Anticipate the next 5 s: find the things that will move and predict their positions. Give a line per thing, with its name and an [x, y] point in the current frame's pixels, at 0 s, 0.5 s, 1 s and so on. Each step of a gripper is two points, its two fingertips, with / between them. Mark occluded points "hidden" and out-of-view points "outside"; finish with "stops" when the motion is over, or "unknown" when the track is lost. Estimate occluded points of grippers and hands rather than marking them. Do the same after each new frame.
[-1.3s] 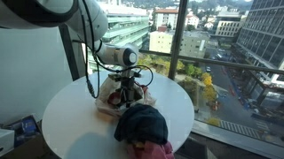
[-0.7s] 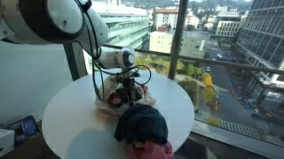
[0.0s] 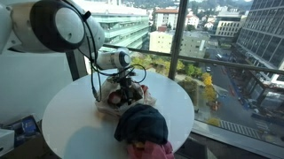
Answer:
white and red plastic bag: [124, 97] [128, 95] [130, 94] [128, 93] [127, 94] [128, 95] [129, 94] [123, 98] [121, 104] stops
gripper: [130, 105]/[125, 103] [133, 109]/[130, 105] [132, 108]/[130, 102] [126, 108]/[125, 105] [122, 107]/[122, 106] [127, 98]/[126, 97] [128, 87]/[128, 87] [122, 80]/[122, 80] [121, 98]/[120, 96] [124, 91]/[122, 87] [117, 84]/[113, 76]

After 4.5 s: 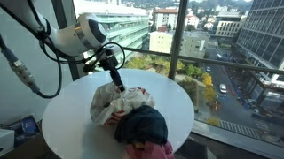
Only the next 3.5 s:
white and red plastic bag: [121, 104] [121, 104] [121, 104] [120, 104] [119, 102] [115, 96] [113, 95] [111, 93]
gripper: [124, 90]/[122, 85] [116, 85]/[112, 77] [107, 96]/[102, 89] [106, 95]/[104, 93] [103, 91]/[102, 90] [103, 74]/[102, 73] [99, 54]/[98, 53] [98, 59]/[93, 57]

